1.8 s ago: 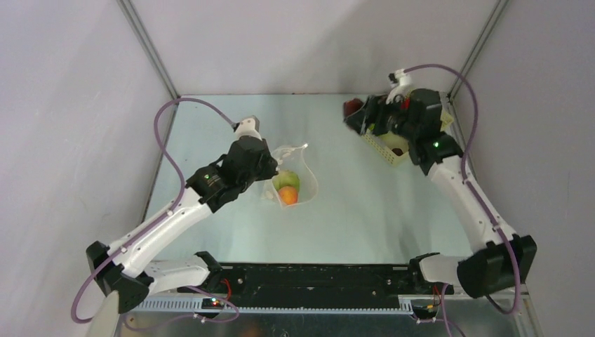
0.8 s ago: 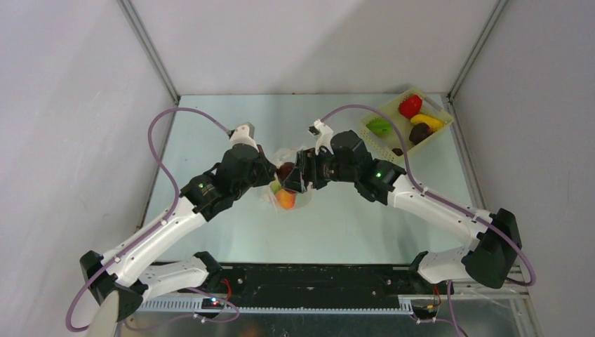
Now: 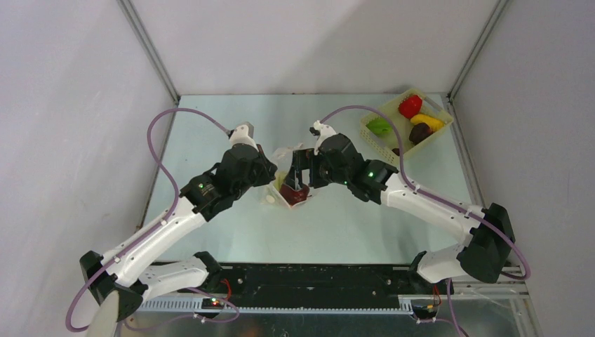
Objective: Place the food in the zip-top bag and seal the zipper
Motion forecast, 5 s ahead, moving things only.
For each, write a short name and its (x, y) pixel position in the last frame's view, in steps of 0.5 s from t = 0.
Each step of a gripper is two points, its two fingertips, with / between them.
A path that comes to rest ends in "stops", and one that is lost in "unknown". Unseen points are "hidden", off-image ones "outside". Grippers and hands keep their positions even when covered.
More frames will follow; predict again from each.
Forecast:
clear zip-top bag: (288, 178) (288, 177) (285, 170) (278, 167) (276, 167) (274, 167) (273, 167) (273, 167) (275, 168) (280, 173) (281, 174)
dark red apple: (295, 192) (293, 194) (289, 178) (276, 164) (266, 161) (267, 160) (267, 159) (267, 159) (270, 159) (281, 159) (284, 159)
bright green starfruit: (378, 126) (379, 126) hidden (378, 126) (378, 126) (378, 126) (378, 126) (379, 126) (385, 125) (400, 121) (391, 119)
left gripper: (277, 169)/(276, 172) (277, 169)/(276, 171) (273, 154)/(272, 157) (259, 151)/(258, 154) (257, 152)/(256, 155) (259, 152)/(259, 155) (261, 152)/(260, 155) (261, 152)/(260, 155) (264, 154)/(262, 157) (273, 158)/(272, 162) (276, 159)/(274, 163)
right gripper: (287, 186)/(301, 187) (299, 164)/(312, 175) (360, 131)/(372, 143) (383, 123)/(397, 142) (382, 117)/(395, 138) (382, 117)/(394, 139) (382, 117)/(391, 139) (382, 119)/(389, 137) (388, 121)/(392, 133) (403, 118)/(407, 129) (393, 116)/(399, 129)

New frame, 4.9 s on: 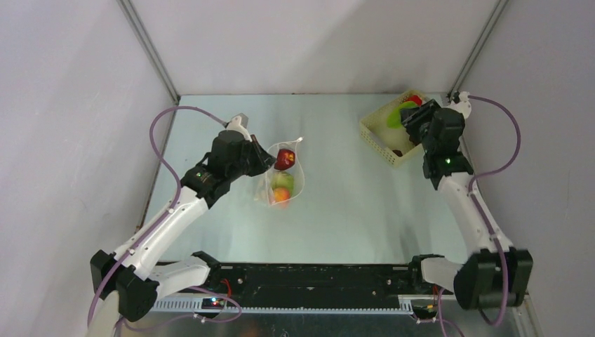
bright green starfruit: (400, 115) (327, 154) (288, 175) (288, 180) stops
right gripper: (402, 112)/(407, 125) (327, 152)/(334, 163) (286, 170)/(295, 182) (280, 170)/(290, 182) (290, 159)/(301, 173) (320, 141)/(332, 157) (391, 125)/(408, 133) (393, 118)/(411, 124) (392, 133)/(410, 137) (390, 141)/(409, 145) (387, 146)/(405, 152)

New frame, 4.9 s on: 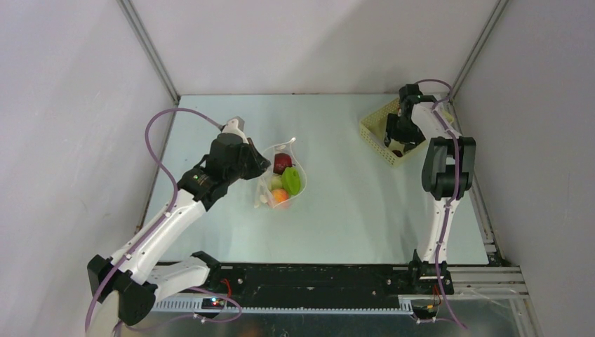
small dark brown fruit: (397, 154) (399, 157) (400, 159) (400, 159) (400, 159) (400, 159) (404, 161) (406, 162) (409, 164) hidden (414, 165)
red bell pepper: (406, 108) (403, 109) (400, 110) (400, 110) (400, 110) (400, 110) (397, 110) (395, 111) (394, 112) stops
right gripper: (387, 145)/(405, 152) (387, 149)/(405, 156) (391, 152)/(404, 158) (396, 154)/(401, 156) (395, 147)/(405, 149) (389, 149)/(409, 153) (389, 152)/(409, 158) (391, 154)/(409, 160) (394, 157)/(412, 162) (399, 159)/(414, 163) (407, 162)/(413, 163)

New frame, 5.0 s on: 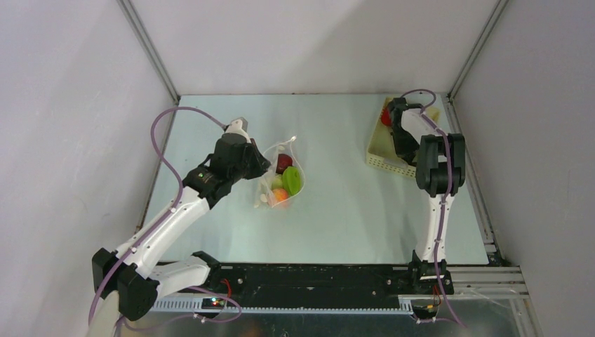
large dark purple fruit: hidden (418, 140) hidden hidden (419, 141) (417, 141) (413, 141) (412, 141) (416, 123) (347, 155) (291, 172)
right gripper: (407, 162)/(413, 163) (406, 145)/(415, 147) (407, 156)/(418, 162) (408, 163)/(417, 165) (403, 146)/(422, 150) (401, 138)/(424, 143) (402, 136)/(423, 142) (402, 136)/(422, 142) (405, 116)/(427, 127) (334, 147)/(353, 160) (278, 168)/(296, 179)

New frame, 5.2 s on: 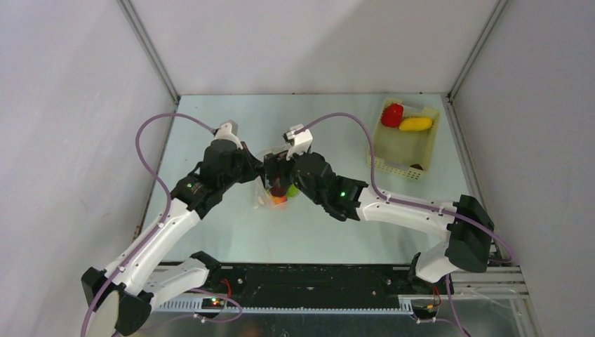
large dark purple fruit: (279, 185) (289, 191) (290, 189) stops
right gripper: (267, 183)/(285, 187) (273, 177)/(292, 189) (344, 151)/(371, 165) (401, 134)/(434, 146) (392, 151)/(424, 158) (392, 156)/(422, 163) (391, 150)/(419, 159) (389, 144)/(416, 155) (390, 145)/(414, 155) (392, 159)/(414, 165) (394, 164)/(415, 170)

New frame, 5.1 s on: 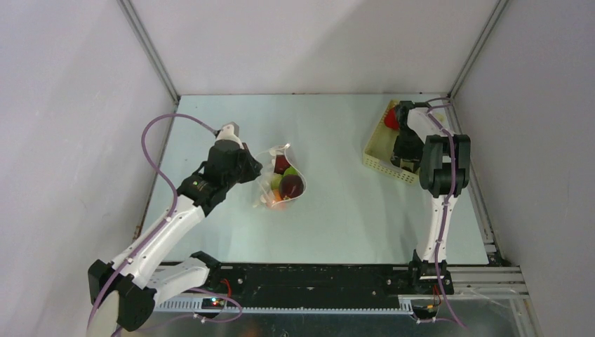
small dark brown fruit: (407, 169) (406, 169) (411, 148) (358, 138) (282, 164) hidden hidden hidden hidden hidden hidden
right gripper: (394, 165)/(415, 170) (397, 166)/(414, 170) (404, 144)/(418, 149) (352, 135)/(365, 141) (276, 164)/(289, 168) (260, 180)/(277, 178) (294, 170)/(313, 170) (386, 119)/(404, 128) (400, 103)/(422, 115) (397, 102)/(418, 115) (396, 106)/(413, 117)

